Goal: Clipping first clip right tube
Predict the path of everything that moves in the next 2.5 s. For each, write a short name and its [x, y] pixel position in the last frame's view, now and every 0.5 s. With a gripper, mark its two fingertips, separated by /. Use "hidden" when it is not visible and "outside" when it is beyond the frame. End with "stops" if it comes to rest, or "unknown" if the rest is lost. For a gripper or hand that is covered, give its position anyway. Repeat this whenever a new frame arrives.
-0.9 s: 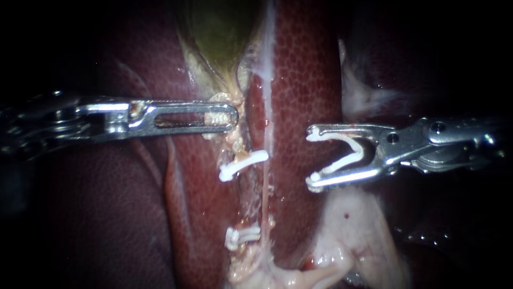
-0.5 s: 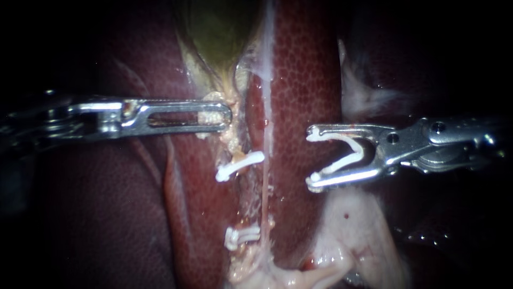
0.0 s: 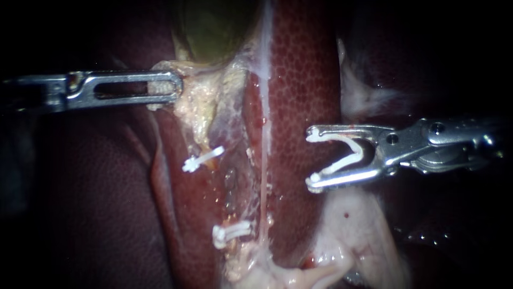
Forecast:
white surgical clip: [337, 153] [317, 164] [294, 192] [273, 209] [263, 213] [257, 215]
right gripper: [309, 131]/[309, 187] [293, 142]/[291, 195] [273, 175]/[270, 218] [254, 196]/[254, 231] [244, 202]/[244, 236] [239, 210]/[240, 230]

